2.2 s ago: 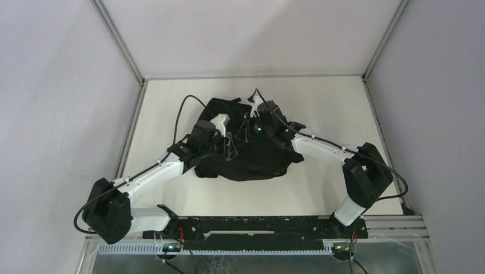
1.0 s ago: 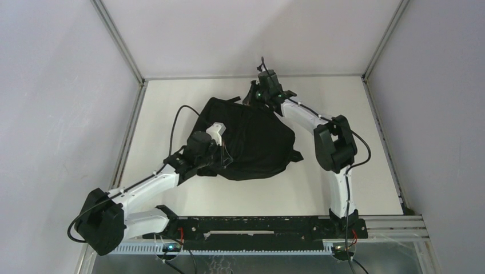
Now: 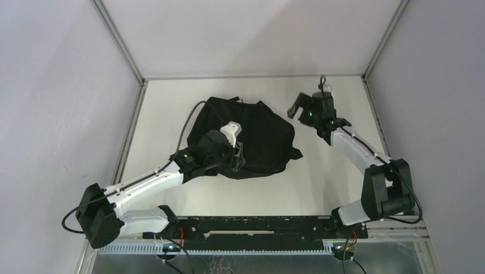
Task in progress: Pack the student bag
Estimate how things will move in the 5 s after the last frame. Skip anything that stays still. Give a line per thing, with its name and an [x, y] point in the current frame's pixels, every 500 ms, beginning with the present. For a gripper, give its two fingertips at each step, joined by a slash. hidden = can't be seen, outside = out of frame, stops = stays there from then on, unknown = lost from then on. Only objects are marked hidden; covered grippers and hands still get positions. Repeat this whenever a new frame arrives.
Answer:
black backpack: [242, 139] [246, 144] [251, 150] [262, 154] [262, 154] [262, 154] [262, 154] [262, 155] [263, 155] [262, 156] [259, 158]
robot's left gripper: [235, 157]/[244, 161] [228, 158]/[238, 159] [215, 157]/[224, 155] [219, 102]/[229, 100] [232, 156]/[242, 159] [223, 180]/[237, 183] [228, 175]/[228, 175] [222, 161]/[222, 161] [218, 169]/[233, 169] [220, 179]/[228, 178] [225, 150]/[225, 150]
robot's right gripper: [288, 111]/[305, 118] [286, 134]/[286, 134] [262, 164]/[262, 164] [255, 165]/[269, 163] [300, 150]/[309, 154] [299, 153]/[307, 157] [298, 167]/[306, 170] [302, 173]/[302, 173] stops

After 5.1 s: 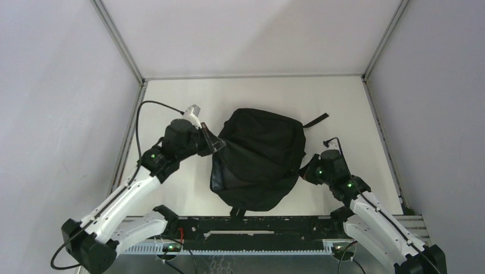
black backpack: [258, 159] [246, 155] [246, 151] [246, 148] [246, 148] [246, 148] [246, 148] [245, 148] [244, 147] [242, 145] [238, 142]
robot's left gripper: [224, 142]/[224, 142] [226, 117]/[226, 117] [237, 117]/[249, 114] [225, 123]/[238, 124] [260, 167]/[268, 168] [223, 165]/[235, 163] [207, 182]/[220, 175] [213, 163]/[213, 163] [218, 144]/[218, 144] [208, 141]/[215, 136] [224, 157]/[233, 156]
robot's right gripper: [299, 172]/[299, 172] [276, 179]/[276, 179] [268, 180]/[268, 180] [266, 178]/[266, 178] [267, 178]/[267, 178] [263, 174]/[271, 174] [272, 164]/[283, 163] [259, 170]/[274, 163] [230, 168]/[242, 153] [233, 146]/[233, 146] [231, 143]/[231, 143]

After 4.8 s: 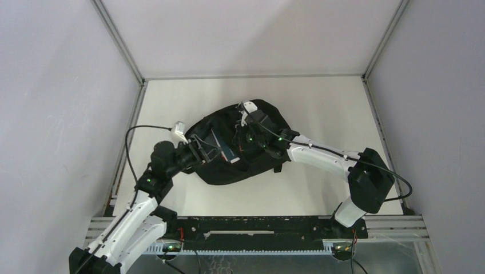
robot's left gripper: [213, 151]/[222, 148] [238, 167]/[248, 170] [244, 160]/[253, 164] [254, 165]/[259, 169] [250, 172]/[254, 175] [251, 170]/[252, 170] [253, 169]/[253, 169] [252, 170]/[252, 170] [251, 168]/[251, 168] [254, 165]/[254, 165] [254, 159]/[254, 159]
robot's right gripper: [233, 141]/[233, 141] [231, 143]/[231, 143] [232, 143]/[232, 143] [234, 142]/[234, 142] [237, 142]/[237, 142] [239, 141]/[239, 141] [258, 134]/[272, 133] [276, 163]/[286, 170] [261, 165]/[267, 171] [265, 163]/[270, 165] [267, 162]/[273, 163]

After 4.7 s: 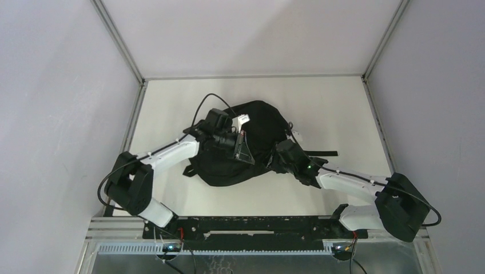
robot's left gripper: [254, 162]/[254, 162] [253, 160]/[253, 160] [252, 150]/[256, 151] [226, 154]/[231, 154] [220, 158]/[226, 158] [226, 161]/[231, 160] [228, 164]/[233, 163] [229, 164]/[234, 163] [236, 165]/[242, 164] [241, 164]/[247, 162] [243, 166]/[248, 164]
robot's right gripper: [265, 161]/[271, 163] [268, 163]/[274, 164] [268, 165]/[276, 166] [255, 166]/[264, 164] [244, 168]/[250, 166] [247, 167]/[255, 164] [250, 166]/[254, 164] [248, 164]/[249, 163] stops

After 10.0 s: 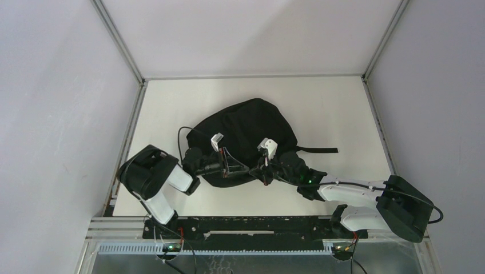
robot's left gripper: [249, 169]/[249, 168] [249, 167]/[249, 167] [246, 169]/[246, 169] [243, 174]/[243, 174] [240, 175]/[240, 175] [230, 174]/[230, 174] [228, 175]/[228, 175] [229, 175]/[229, 175] [229, 172]/[229, 172] [221, 175]/[221, 175] [224, 161]/[224, 161]
robot's right gripper: [249, 171]/[249, 171] [248, 173]/[253, 168] [270, 153]/[279, 156] [255, 158]/[268, 167] [259, 161]/[259, 161] [292, 152]/[292, 152] [261, 155]/[278, 159] [255, 159]/[268, 169] [266, 158]/[266, 158] [292, 151]/[292, 151] [249, 165]/[257, 157]

